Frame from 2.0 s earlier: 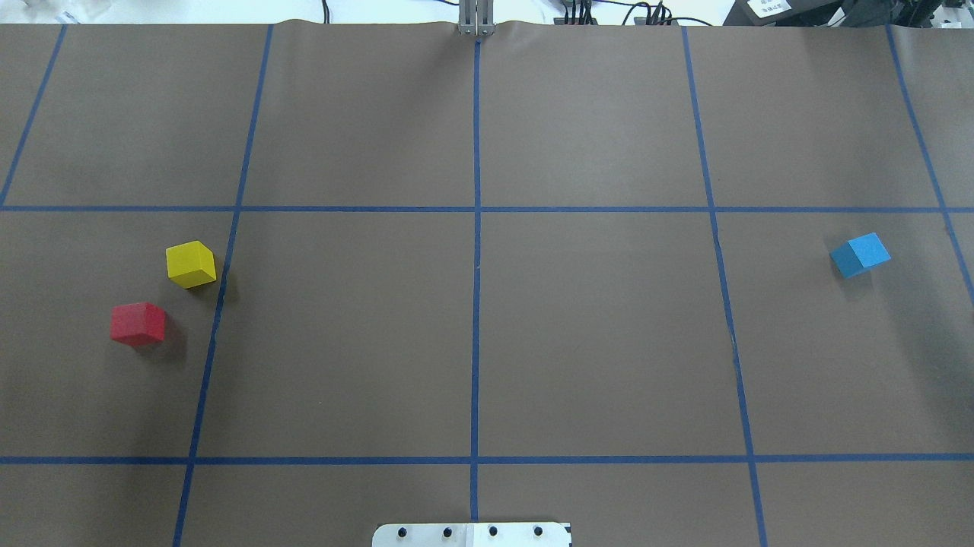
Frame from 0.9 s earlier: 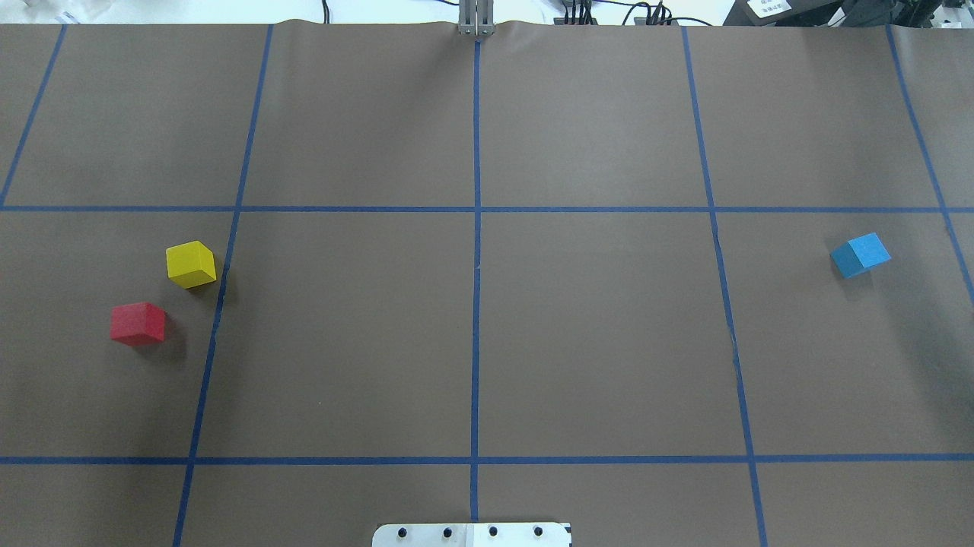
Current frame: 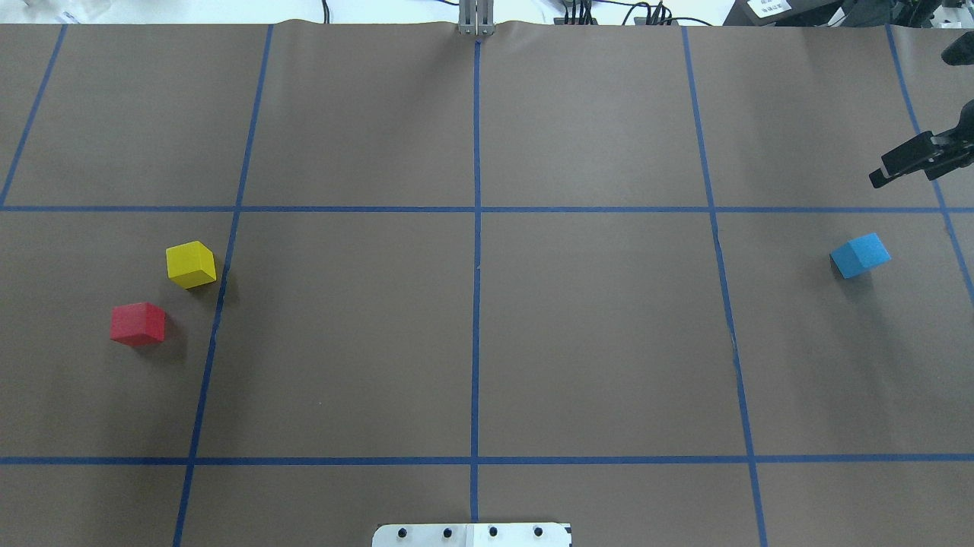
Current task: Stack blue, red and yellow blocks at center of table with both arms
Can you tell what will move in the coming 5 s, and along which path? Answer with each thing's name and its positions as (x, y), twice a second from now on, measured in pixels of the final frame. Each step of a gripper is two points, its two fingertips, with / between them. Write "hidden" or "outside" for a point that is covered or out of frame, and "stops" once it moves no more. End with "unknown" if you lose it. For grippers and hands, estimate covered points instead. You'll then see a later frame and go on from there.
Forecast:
blue block: (860, 255) (860, 255) (860, 255) (856, 250) (842, 232) (771, 187) (652, 201) (533, 247) (491, 272) (478, 275) (473, 275)
robot's right gripper: (872, 184)/(923, 178) (846, 226)/(895, 216) (834, 246)/(882, 234) (831, 252)/(874, 240) (822, 238)/(848, 230) (753, 166)/(783, 160) (604, 181)/(638, 182) (491, 233)/(524, 238) (473, 254)/(506, 258) (459, 256)/(491, 261) (442, 250)/(496, 258)

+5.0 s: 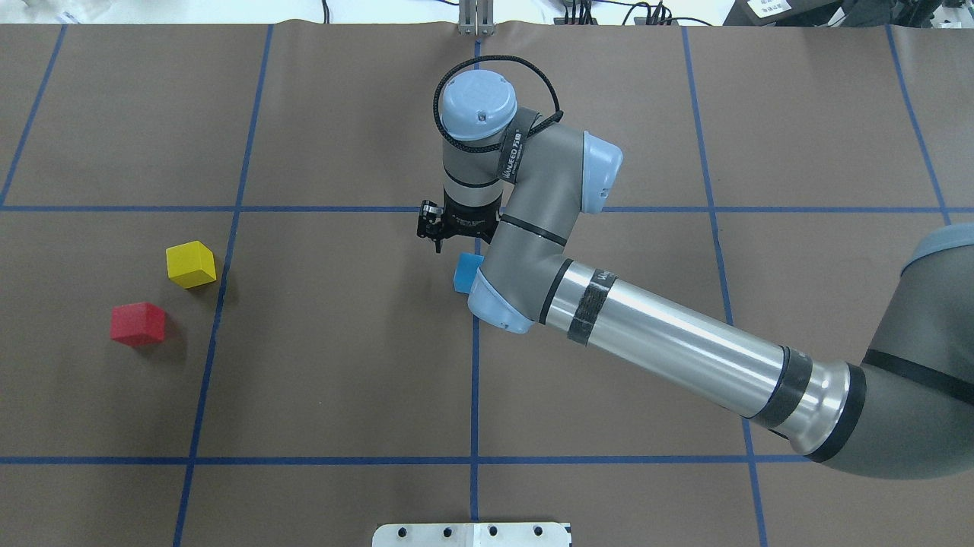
red block: (139, 324) (139, 324) (139, 324) (139, 324) (139, 324) (138, 324) (135, 322) (131, 321) (150, 309) (197, 282) (267, 270)
robot's left gripper: outside outside outside/(20, 225) (67, 296)/(131, 287) (98, 329)/(161, 320) (96, 337)/(159, 331) (99, 338)/(159, 333) (116, 336)/(155, 333) (93, 341)/(130, 337) (142, 305)/(182, 298) (286, 285)/(326, 276)
robot's right gripper: (442, 249)/(496, 258) (448, 203)/(506, 215) (532, 172)/(590, 179) (641, 173)/(696, 167) (664, 177)/(718, 169) (666, 178)/(720, 170) (666, 179)/(720, 172) (666, 180)/(720, 172) (666, 180)/(720, 173) (668, 181)/(722, 174) (672, 186)/(726, 179)

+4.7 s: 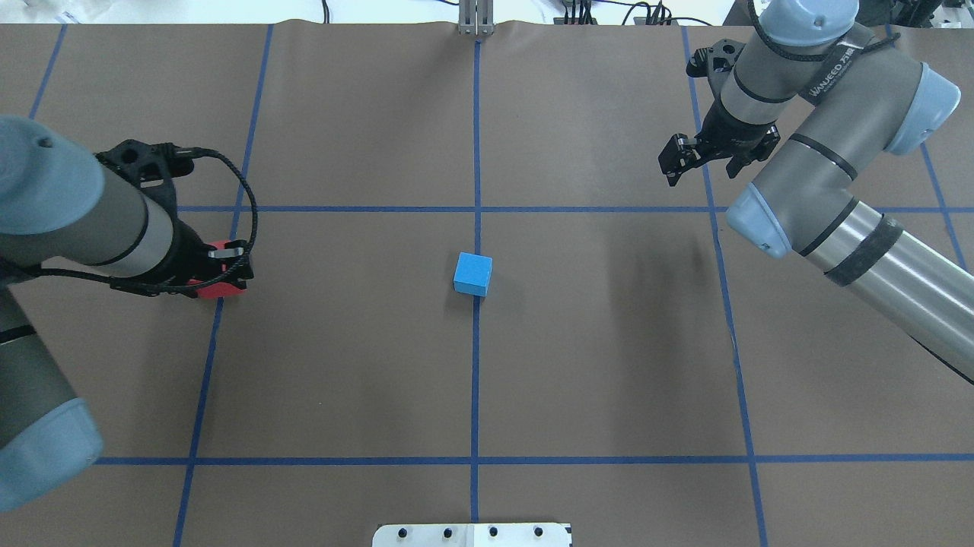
red block: (219, 269) (310, 270) (400, 271) (465, 271) (469, 267) (472, 263) (473, 257) stops
robot's left gripper: (203, 289)/(245, 282) (350, 282)/(389, 272) (418, 286)/(456, 281) (446, 282)/(481, 282) (450, 278)/(485, 282) (449, 274)/(483, 279) (454, 270)/(487, 274) (453, 264)/(487, 267) (445, 256)/(494, 261) (406, 230)/(467, 234) (230, 238)/(296, 243)
robot's right gripper: (670, 184)/(724, 176) (674, 187)/(728, 179) (710, 157)/(765, 149) (777, 123)/(833, 116) (836, 106)/(891, 98) (849, 108)/(904, 100) (851, 109)/(905, 101) (852, 109)/(907, 100) (852, 109)/(907, 100) (857, 105)/(913, 97) (860, 104)/(915, 96)

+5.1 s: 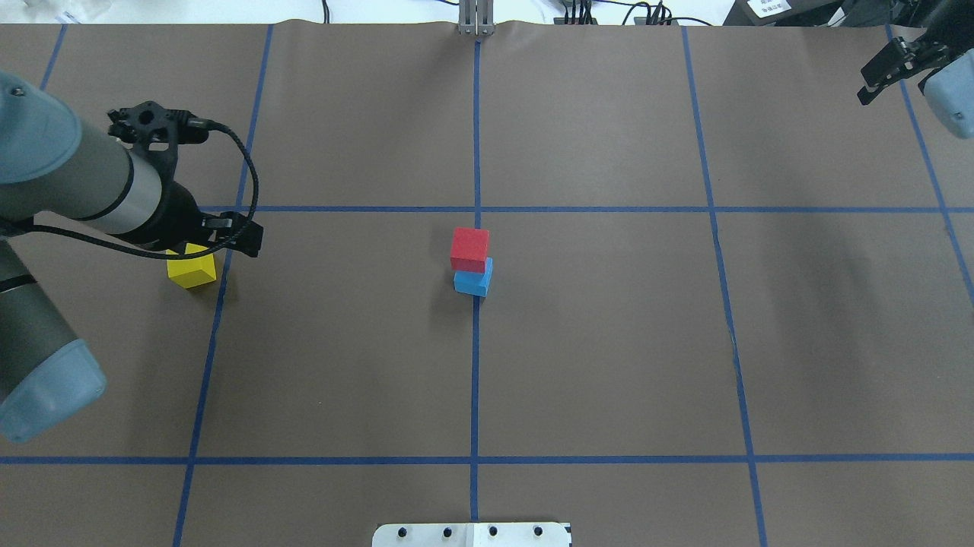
yellow block: (192, 264) (192, 264) (192, 264) (192, 264) (192, 264) (189, 262) (205, 243) (301, 219) (397, 211) (464, 220) (466, 224)
robot's left gripper: (188, 246)/(255, 250) (143, 261)/(205, 257) (142, 262)/(202, 256) (156, 255)/(214, 249) (160, 263)/(218, 258) (176, 265)/(210, 263) (172, 246)/(209, 247) (283, 219)/(323, 220) (407, 210)/(445, 210) (447, 221)/(483, 222) (448, 225)/(484, 226)

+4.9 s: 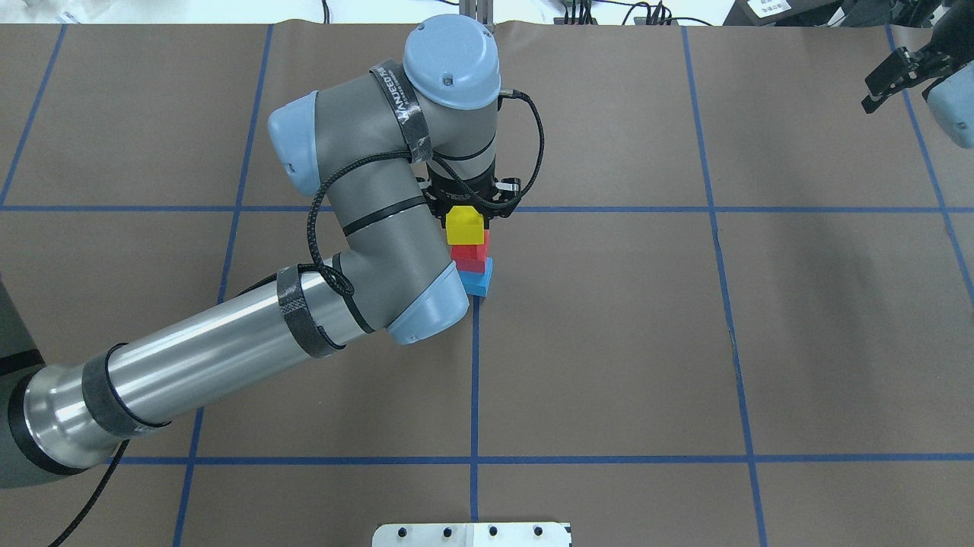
yellow block: (466, 222) (466, 232) (467, 237) stops
robot's left gripper: (448, 223)/(484, 224) (449, 232)/(484, 234) (452, 240)/(487, 241) (449, 242)/(489, 244) (442, 235)/(504, 237) (330, 211)/(400, 216) (46, 174)/(120, 192) outside outside outside outside
robot's right gripper: (865, 112)/(920, 104) (864, 112)/(920, 104) (864, 111)/(920, 103) (864, 112)/(919, 103) (863, 111)/(919, 102) (866, 112)/(922, 102) (877, 118)/(934, 109) (943, 86)/outside outside outside outside

